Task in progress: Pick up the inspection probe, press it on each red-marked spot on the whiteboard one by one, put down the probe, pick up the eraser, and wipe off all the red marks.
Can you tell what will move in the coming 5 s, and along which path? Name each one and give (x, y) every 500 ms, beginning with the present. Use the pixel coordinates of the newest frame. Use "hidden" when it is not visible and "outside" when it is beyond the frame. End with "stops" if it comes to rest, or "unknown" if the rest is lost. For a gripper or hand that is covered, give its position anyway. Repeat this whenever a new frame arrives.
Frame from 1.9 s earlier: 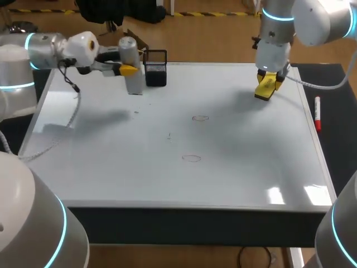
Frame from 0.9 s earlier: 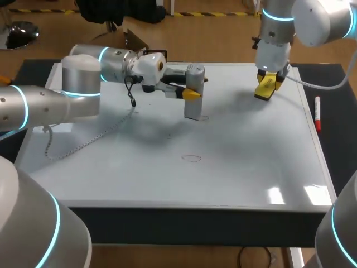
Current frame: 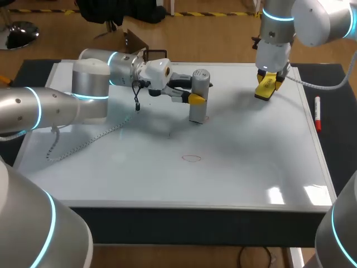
silver cylindrical probe: (199, 97) (198, 97) (195, 92) (175, 81) (137, 72) (104, 64) (96, 64) (93, 64) stops
yellow whiteboard eraser: (267, 85) (267, 85) (267, 85) (267, 85) (267, 85) (267, 85) (267, 85) (258, 83) (234, 88) (215, 102) (206, 109)
robot's left gripper: (206, 90) (204, 91) (204, 87) (183, 74) (139, 62) (105, 55) (97, 56) stops
robot's right gripper: (270, 85) (270, 85) (270, 85) (270, 85) (270, 85) (270, 85) (270, 85) (264, 82) (236, 82) (206, 104) (192, 112)

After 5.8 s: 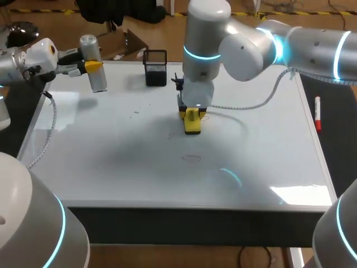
silver cylindrical probe: (93, 64) (93, 64) (93, 64) (93, 64) (93, 64) (93, 64) (93, 64) (95, 65) (96, 66) (98, 66) (125, 87)
yellow whiteboard eraser: (192, 119) (202, 118) (212, 118) (223, 112) (241, 97) (255, 88) (266, 86) (266, 85) stops
robot's left gripper: (97, 55) (97, 55) (97, 55) (97, 55) (97, 55) (97, 55) (97, 55) (97, 55) (97, 55) (101, 59) (128, 81)
robot's right gripper: (192, 117) (204, 117) (215, 117) (223, 111) (240, 97) (259, 85) (267, 85) (270, 82) stops

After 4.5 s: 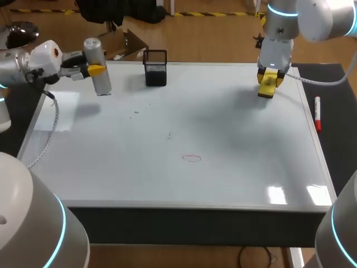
silver cylindrical probe: (98, 66) (125, 87) (155, 110) (175, 124) (189, 133) (189, 134) (190, 135) (185, 122) (156, 97) (127, 75) (118, 70)
robot's left gripper: (101, 59) (128, 81) (159, 104) (186, 120) (195, 127) (196, 129) (196, 130) (193, 118) (161, 87) (127, 66) (110, 55)

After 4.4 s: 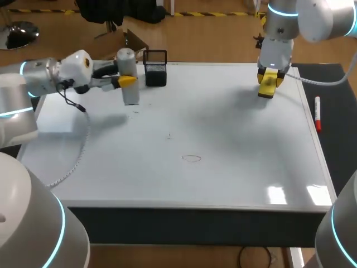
silver cylindrical probe: (128, 76) (120, 71) (111, 65) (102, 60) stops
yellow whiteboard eraser: (268, 84) (268, 84) (268, 84) (268, 84) (247, 97) (226, 109) (204, 122) (186, 141) (181, 153) (179, 155) (186, 155)
robot's left gripper: (132, 69) (112, 57) (105, 52) stops
robot's right gripper: (270, 82) (270, 82) (270, 82) (270, 82) (262, 86) (234, 97) (204, 119) (185, 139) (181, 151) (178, 152) (181, 152)

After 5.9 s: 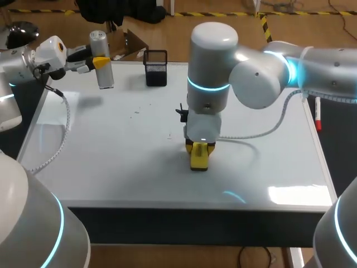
yellow whiteboard eraser: (200, 154) (207, 154) (204, 145) (190, 152) (181, 161) (186, 163) (200, 161) (208, 154) (214, 143) (231, 123) (232, 105)
robot's right gripper: (200, 152) (209, 151) (205, 142) (189, 149) (180, 160) (185, 161) (200, 159) (210, 156) (214, 140) (234, 120) (237, 100)

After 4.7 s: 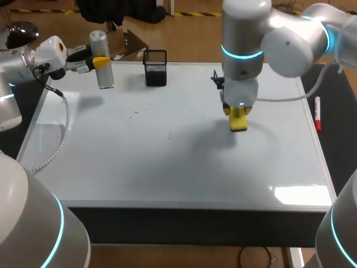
yellow whiteboard eraser: (238, 116) (229, 98) (215, 84) (203, 79) (202, 80) stops
robot's right gripper: (238, 112) (234, 94) (215, 81) (202, 76) (201, 77) (204, 80) (205, 77) (214, 62) (239, 45) (248, 33) (255, 38)

